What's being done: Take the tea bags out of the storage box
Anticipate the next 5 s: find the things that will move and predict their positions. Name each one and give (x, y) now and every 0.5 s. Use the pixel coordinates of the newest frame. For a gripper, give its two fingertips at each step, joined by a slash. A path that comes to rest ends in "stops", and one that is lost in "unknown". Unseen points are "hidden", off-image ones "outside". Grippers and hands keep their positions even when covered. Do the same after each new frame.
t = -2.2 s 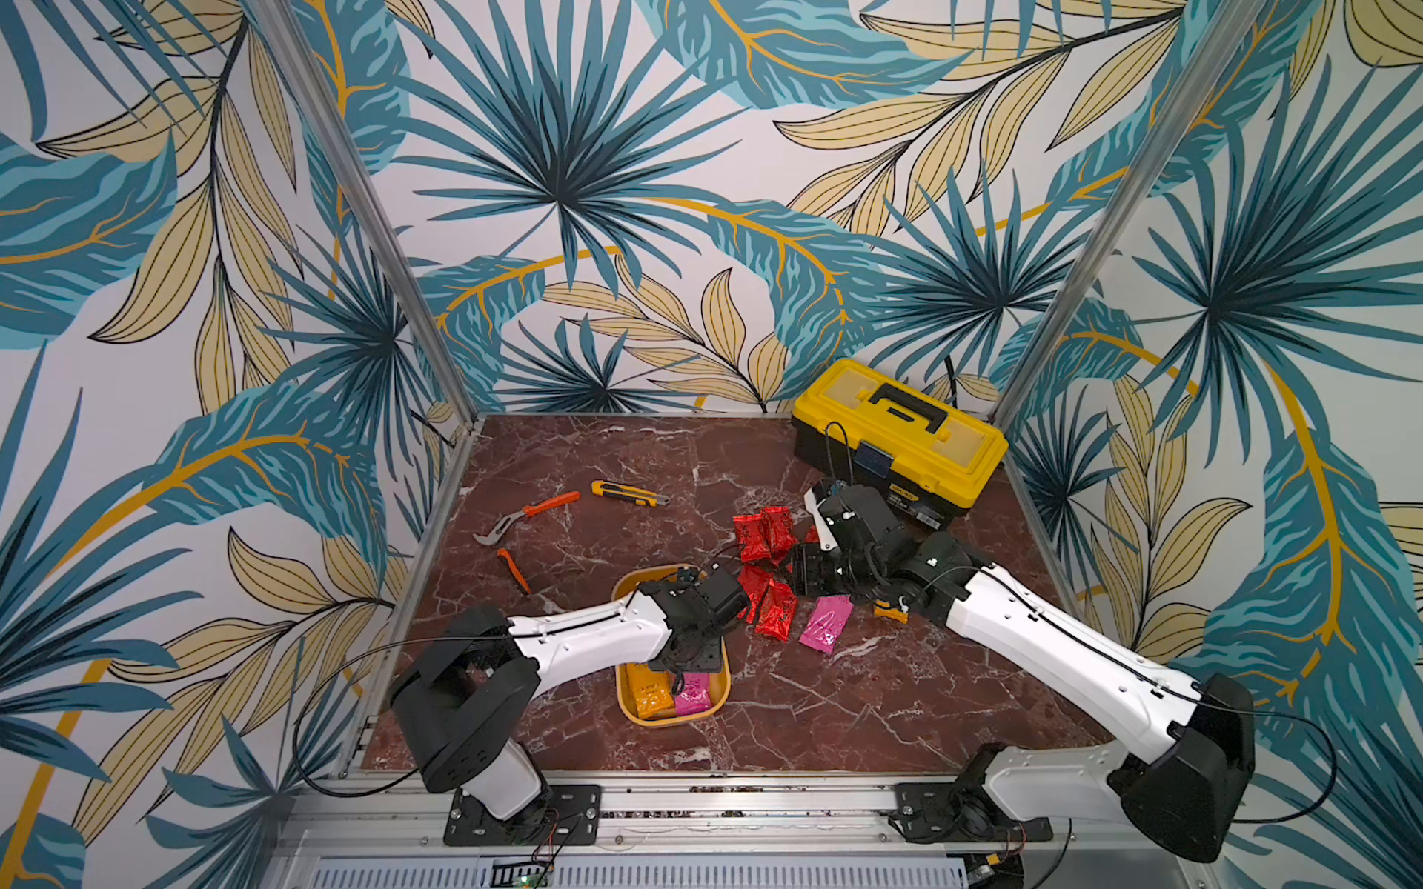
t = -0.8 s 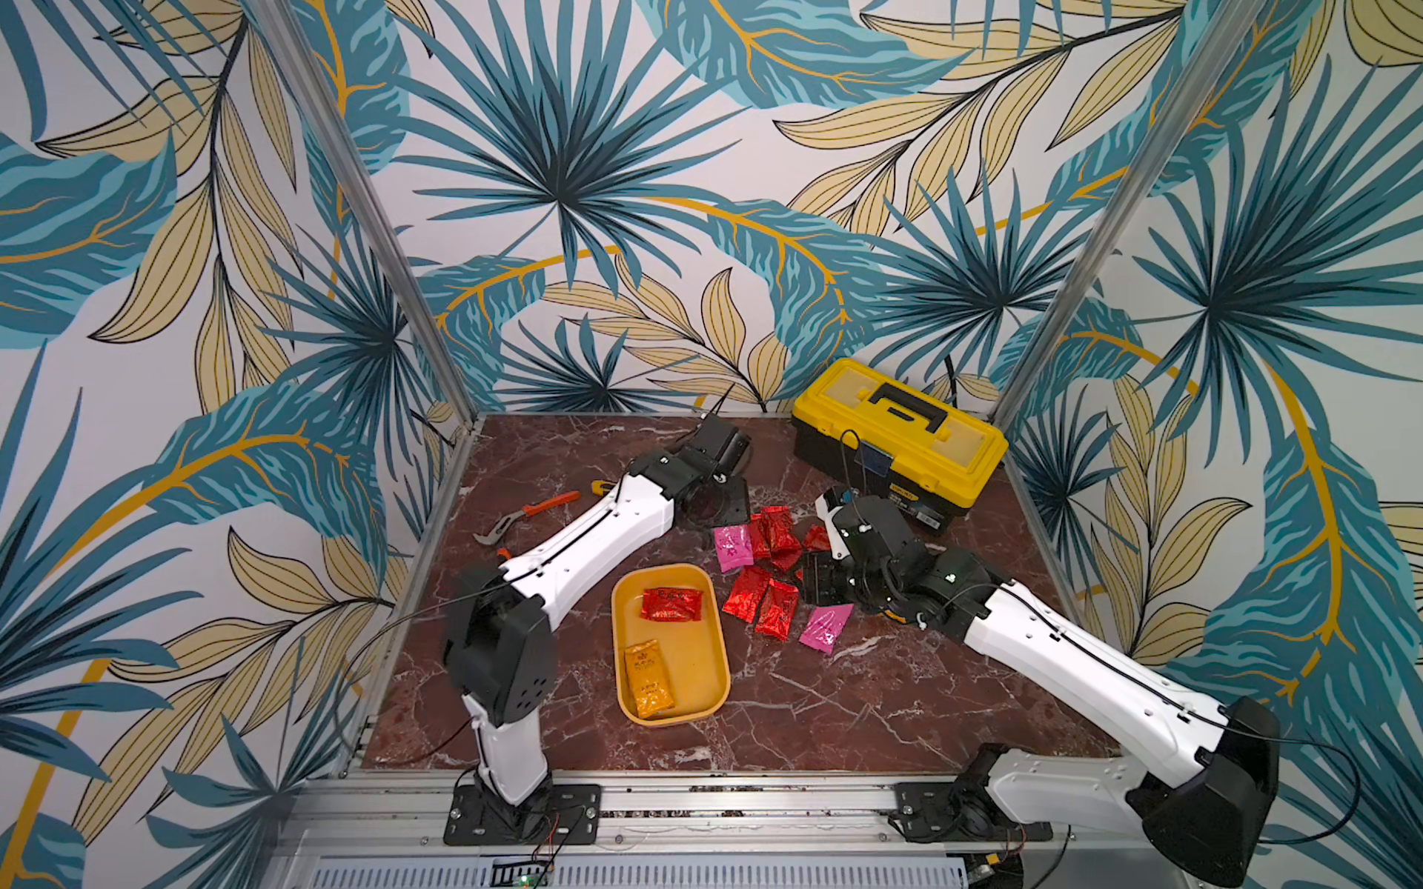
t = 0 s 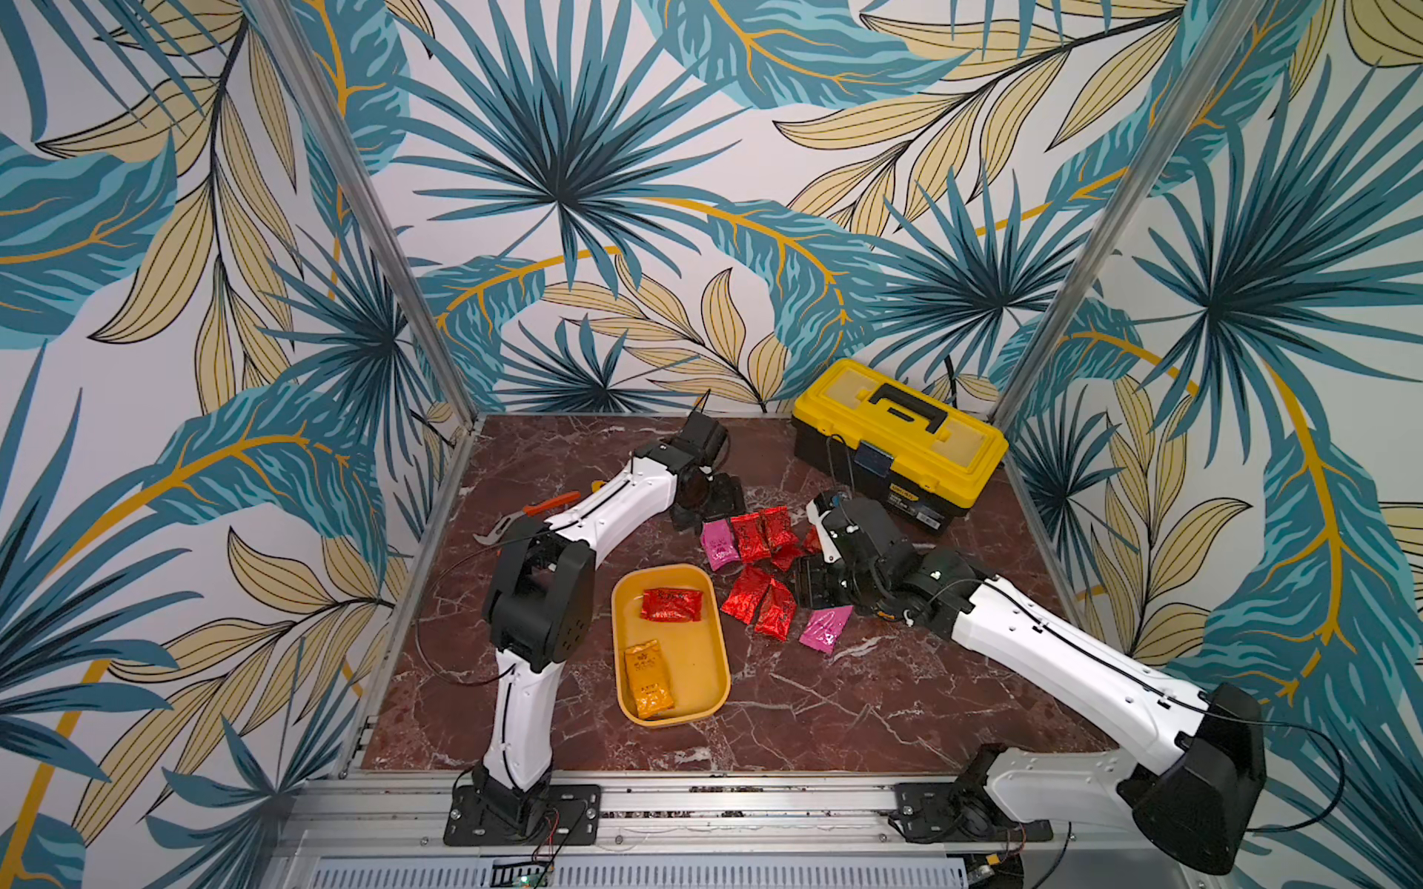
left gripper: (698, 525)/(736, 513) (683, 556)/(683, 522) (627, 620)/(618, 589) (589, 665)/(574, 629) (585, 675)/(570, 638) (581, 685)/(566, 647) (580, 687)/(565, 649) (582, 688)/(566, 651) (583, 689)/(567, 651) (583, 689)/(567, 651) (616, 653)/(602, 618)
right gripper: (798, 598)/(798, 565) (729, 629)/(723, 598) (663, 653)/(687, 645) (645, 678)/(672, 667) (642, 688)/(670, 677) (639, 698)/(668, 687) (645, 702)/(665, 691) (642, 698)/(660, 688) (640, 696)/(658, 688) (640, 698)/(658, 689) (678, 665)/(695, 658)

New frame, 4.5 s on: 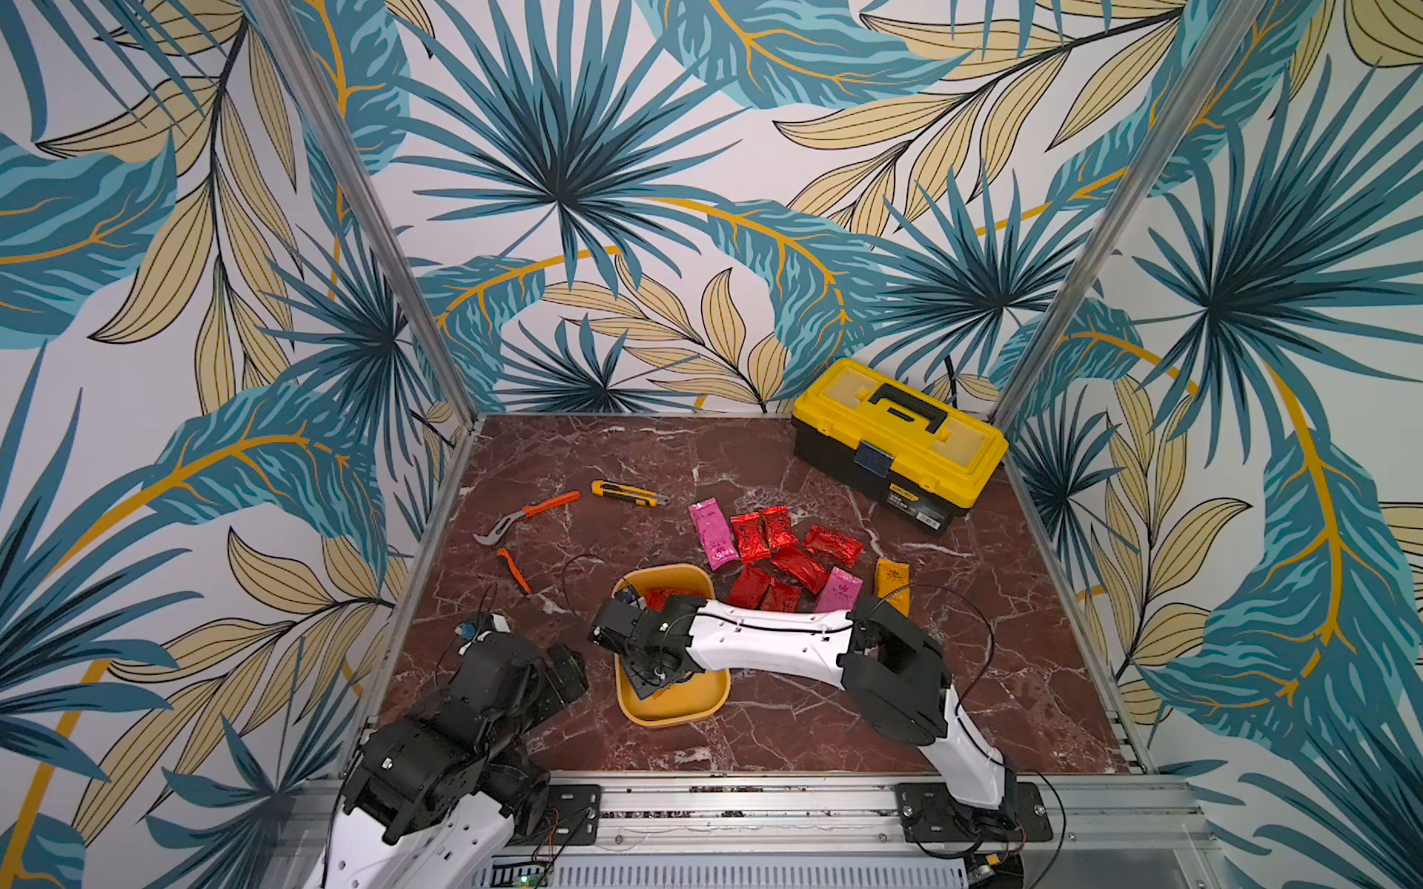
orange tea bag: (649, 676) hidden hidden hidden (787, 678) stops
red tea bag: (672, 602) (673, 605) (674, 607) (674, 607) (674, 607) (674, 607) (674, 607) (674, 609) (674, 611) hidden (680, 633)
left gripper: (583, 689)/(567, 651) (616, 653)/(602, 618) (649, 618)/(638, 585) (671, 617)/(660, 585) (694, 616)/(683, 585) (664, 598)/(653, 569) (626, 604)/(609, 575) (606, 619)/(586, 590) (599, 631)/(579, 601) stops
right gripper: (640, 698)/(658, 689) (678, 665)/(695, 658) (716, 631)/(732, 627) (745, 661)/(763, 657) (775, 692)/(794, 687) (771, 678)/(799, 672) (693, 641)/(718, 633) (665, 641)/(691, 628) (655, 644)/(682, 629) (652, 653)/(679, 636) (651, 661)/(678, 643)

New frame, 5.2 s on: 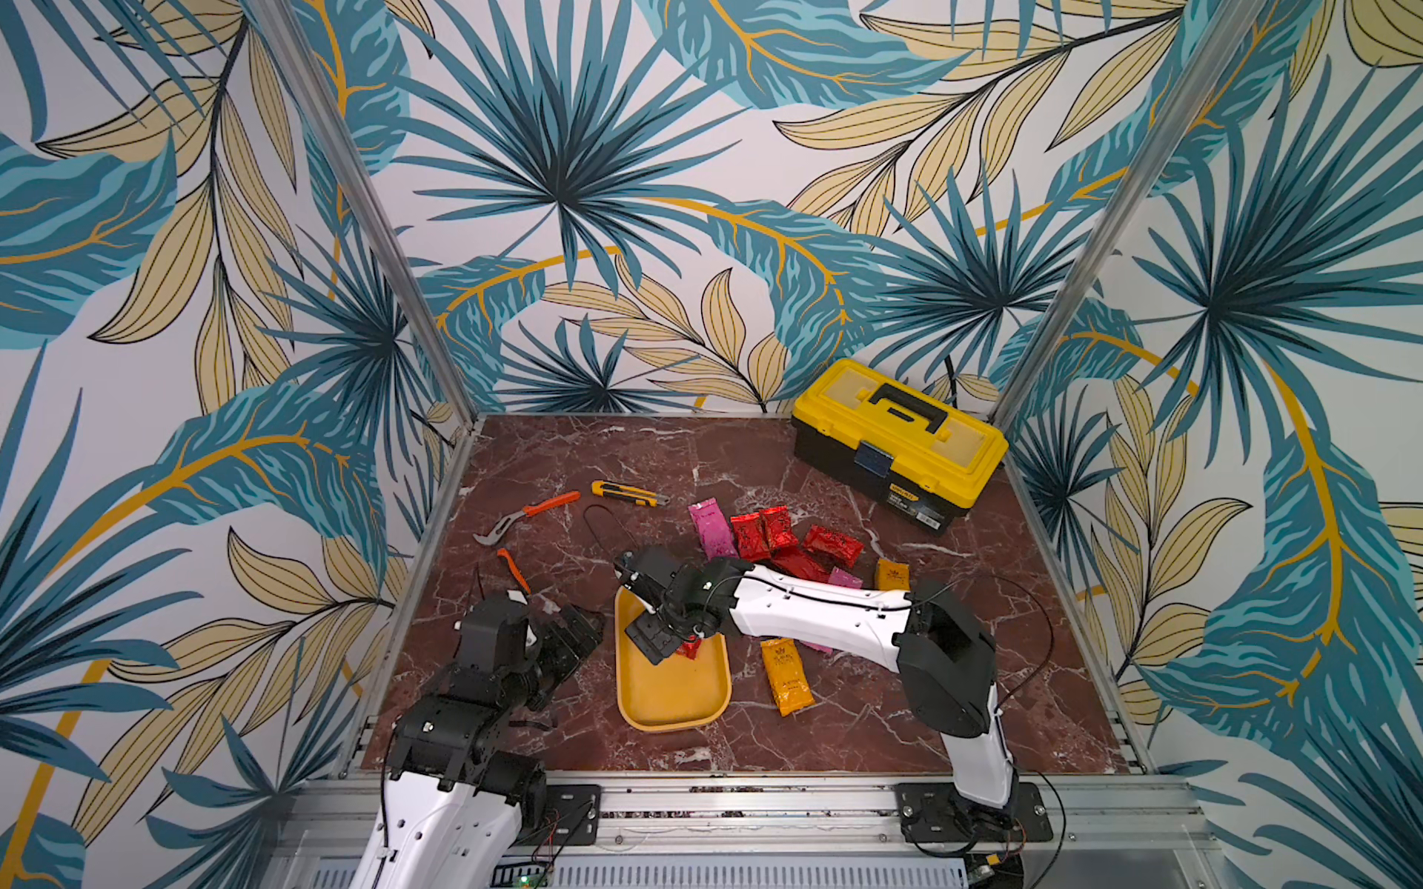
red tea bag: (680, 633) (685, 633) (688, 633) (690, 634) (691, 629) (715, 628) (773, 649) (832, 669) stops
left gripper: (598, 638)/(578, 607) (598, 638)/(578, 607) (597, 641)/(576, 610) (596, 642)/(576, 611) (598, 641)/(578, 610) (622, 635)/(603, 603) (676, 621)/(661, 590) (729, 607)/(718, 576) (697, 589)/(685, 558) (662, 566)/(649, 535) (622, 535)/(610, 504)
right gripper: (651, 662)/(678, 645) (658, 671)/(678, 651) (660, 665)/(678, 646) (662, 661)/(678, 645) (665, 652)/(678, 637) (690, 647)/(704, 635) (754, 665)/(770, 655) (818, 682)/(836, 676) (813, 684)/(839, 677) (819, 643)/(848, 637) (842, 541)/(866, 534)

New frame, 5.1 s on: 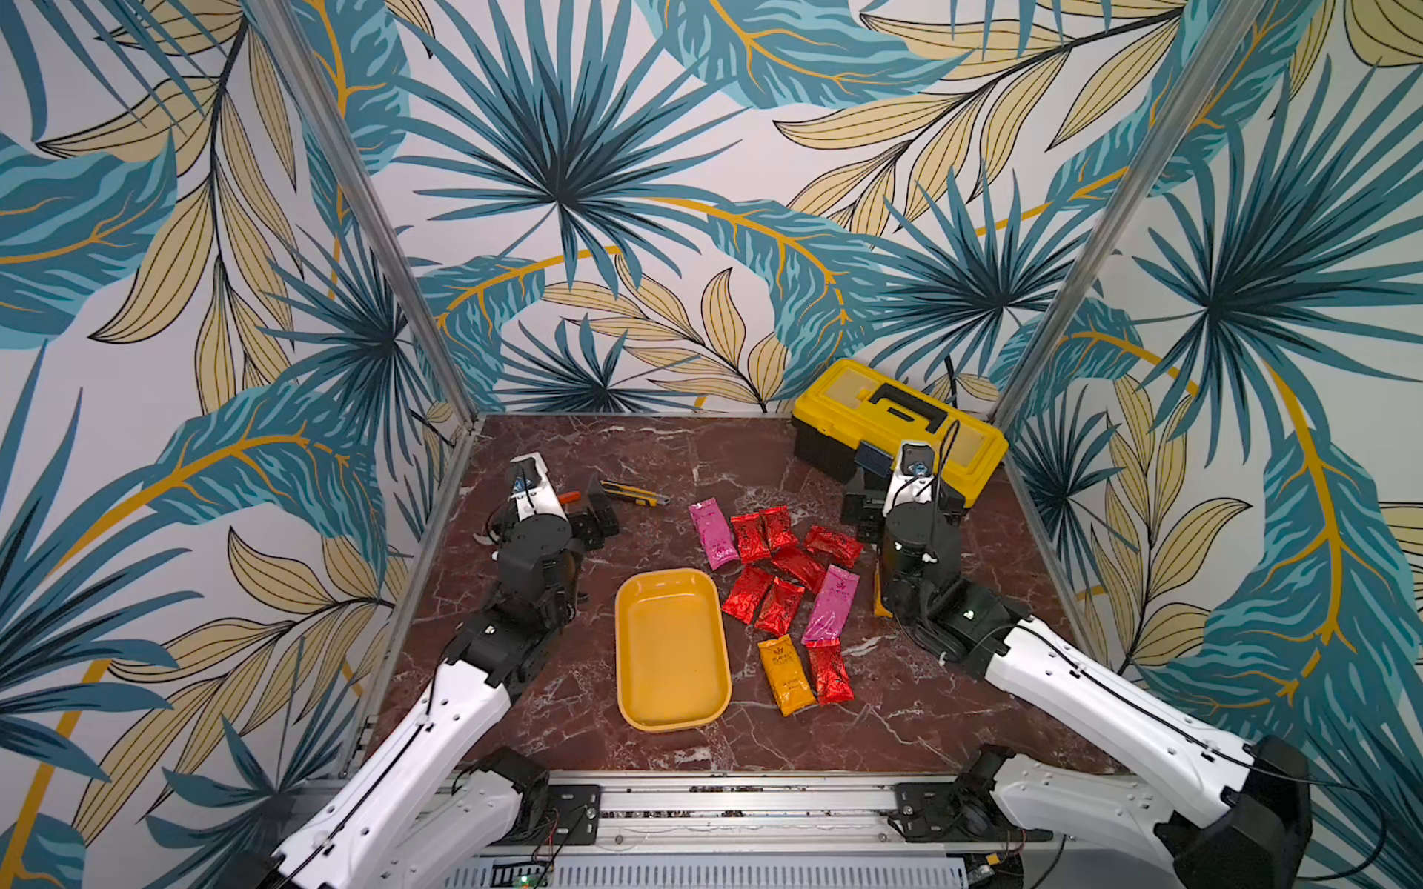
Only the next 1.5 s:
left gripper: (614, 529)/(602, 498) (575, 565)/(563, 539) (586, 560)/(579, 533) (583, 558)/(576, 531)
right gripper: (847, 520)/(869, 513) (933, 584)/(966, 581) (895, 555)/(919, 555) (898, 553)/(921, 553)

